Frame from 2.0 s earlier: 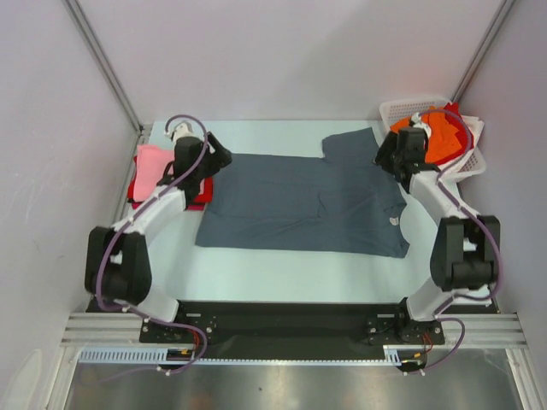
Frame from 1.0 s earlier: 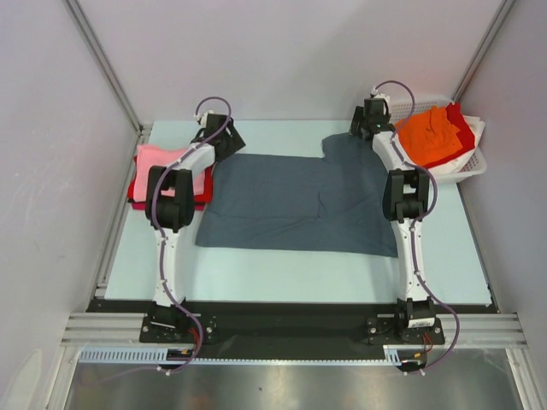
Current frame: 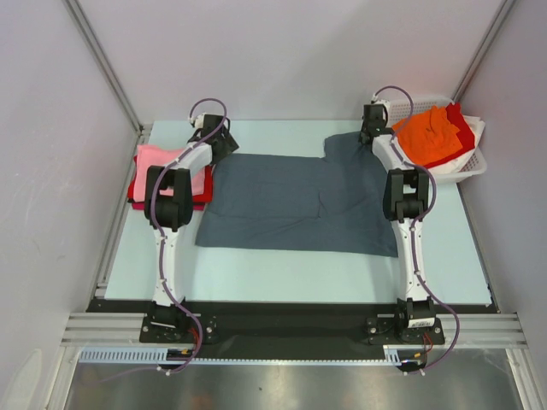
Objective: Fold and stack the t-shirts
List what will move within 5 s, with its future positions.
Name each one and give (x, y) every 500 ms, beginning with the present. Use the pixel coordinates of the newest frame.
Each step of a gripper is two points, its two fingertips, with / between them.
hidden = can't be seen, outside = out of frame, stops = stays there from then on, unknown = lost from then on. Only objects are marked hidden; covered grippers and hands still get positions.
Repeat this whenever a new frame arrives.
blue-grey t-shirt: (309, 200) (309, 200) (309, 200) (309, 200) (309, 201) (308, 202) (305, 206) (305, 211) (304, 215) stops
robot's left gripper: (217, 160)/(232, 149) (216, 155)/(225, 149) (218, 156)/(226, 151) (224, 154)/(224, 154) (223, 153)/(223, 153) (220, 155)/(220, 155) (216, 157)/(216, 157) (214, 161)/(214, 161) (210, 171)/(210, 171) (208, 191)/(208, 191) (199, 209)/(209, 201)
robot's right gripper: (369, 140)/(369, 140) (368, 142)/(368, 142) (365, 142)/(365, 142) (365, 136)/(365, 136) (368, 138)/(368, 138) (374, 143)/(374, 143) (380, 160)/(380, 160) (386, 162)/(386, 162) (390, 174)/(390, 174) (391, 208)/(391, 208) (383, 217)/(400, 226)

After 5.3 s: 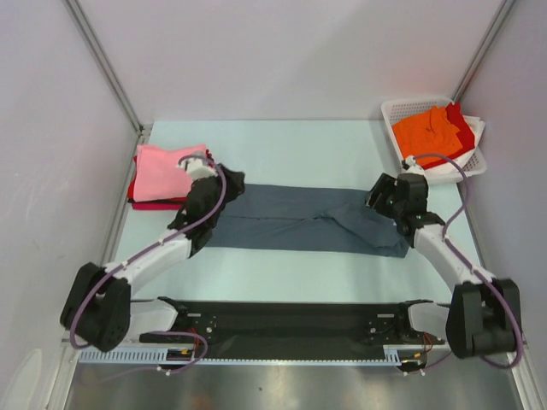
robot's left gripper: (231, 179)/(242, 174) (302, 182)/(313, 180) (321, 198)/(330, 196) (323, 197)/(332, 195) (323, 198)/(332, 196) (343, 197)/(352, 197) (348, 208)/(357, 206) stops
robot's right gripper: (366, 196)/(381, 203) (344, 198)/(355, 204) (336, 203)/(345, 208) (325, 216)/(335, 219) (340, 216)/(353, 221) (365, 209)/(376, 218) (367, 212)/(378, 219) (374, 224)/(377, 226) (373, 228)/(382, 233) (372, 238)/(383, 245) (379, 242)/(388, 250)

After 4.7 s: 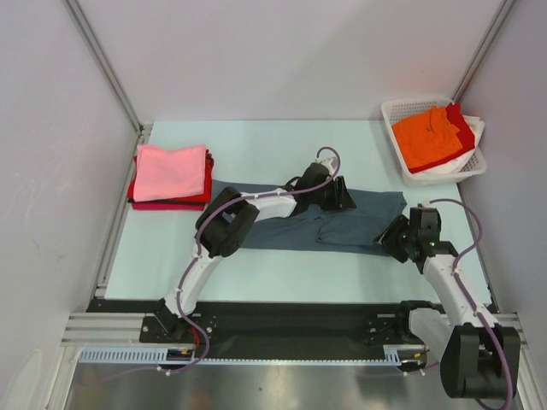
robot's left gripper: (346, 207)/(355, 206) (345, 207)/(355, 206) (345, 207)/(354, 205) (345, 206)/(354, 205) (344, 205)/(353, 204) (344, 205)/(353, 204) (344, 205)/(353, 204) (344, 205)/(353, 204) (344, 205)/(353, 204) (339, 198)/(350, 197) (295, 174)/(306, 173)
robot's right gripper: (376, 241)/(385, 249) (380, 241)/(389, 248) (379, 232)/(388, 238) (387, 236)/(389, 237) (381, 241)/(392, 248) (380, 227)/(389, 233) (381, 233)/(381, 233) (383, 240)/(383, 240) (385, 245)/(389, 248) (380, 228)/(392, 237) (369, 248)/(377, 259)

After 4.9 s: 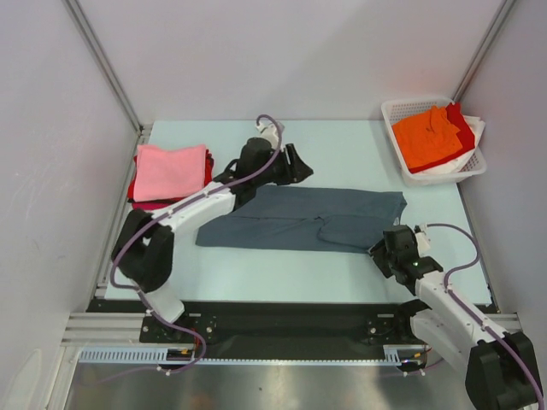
blue-grey t-shirt: (303, 219) (303, 219) (299, 217) (294, 213) (290, 211) (287, 212) (293, 208) (298, 210) stops
robot's left gripper: (301, 173)/(313, 172) (263, 189)/(275, 187) (227, 216)/(242, 213) (193, 239)/(211, 229) (209, 236)/(211, 235) (240, 259)/(240, 259) (272, 278)/(272, 278) (298, 275)/(315, 274) (253, 237)/(268, 230) (238, 246)/(255, 237) (249, 251)/(263, 244)
robot's right gripper: (369, 250)/(377, 261) (373, 243)/(376, 249) (370, 234)/(371, 235) (360, 209)/(360, 210) (358, 207)/(358, 207) (345, 188)/(345, 188) (329, 162)/(330, 163) (332, 148)/(337, 152) (337, 149)/(341, 152) (337, 144)/(337, 144) (342, 141)/(342, 141)

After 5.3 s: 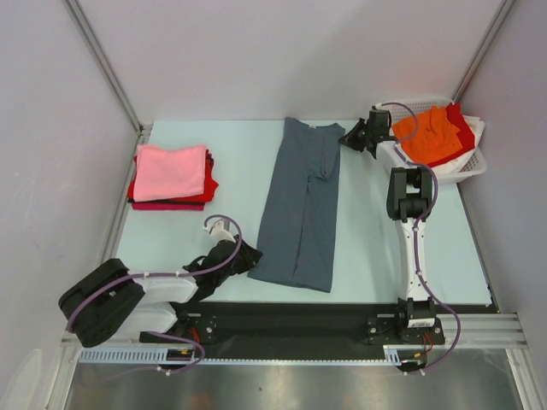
blue-grey t-shirt: (300, 208) (300, 209) (297, 213) (297, 213) (297, 213) (297, 213) (298, 213) (300, 215) (301, 215) (300, 208) (302, 186)
robot's left gripper: (257, 255)/(261, 252) (258, 259)/(258, 259) (248, 264)/(263, 257) (242, 262)/(257, 256) (243, 269)/(258, 264) (239, 275)/(255, 270) (242, 276)/(256, 272) (247, 283)/(256, 281) (256, 286)/(256, 286) (253, 273)/(253, 273) (261, 209)/(261, 209)
robot's right gripper: (342, 141)/(342, 141) (340, 141)/(340, 141) (329, 139)/(336, 145) (341, 199)/(350, 204) (334, 259)/(345, 265) (329, 285)/(337, 289) (329, 290)/(329, 290) (337, 292)/(337, 292) (335, 293)/(335, 293) (332, 269)/(332, 269) (343, 208)/(343, 208)

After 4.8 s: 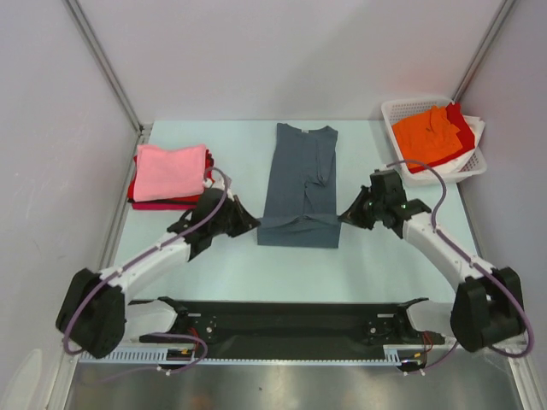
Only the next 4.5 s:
robot's left gripper: (259, 223)/(259, 223) (265, 189)/(265, 189) (264, 180)/(264, 180) (249, 195)/(265, 187) (253, 224)/(267, 219) (261, 223)/(268, 220) (266, 224)/(266, 224) (265, 225)/(265, 225) (264, 215)/(264, 215) (269, 179)/(269, 179)
robot's right gripper: (341, 218)/(341, 218) (338, 194)/(338, 194) (337, 184)/(338, 184) (342, 195)/(351, 202) (332, 219)/(339, 223) (332, 226)/(334, 228) (333, 228)/(333, 228) (339, 230)/(339, 230) (346, 215)/(346, 215) (350, 181)/(350, 181)

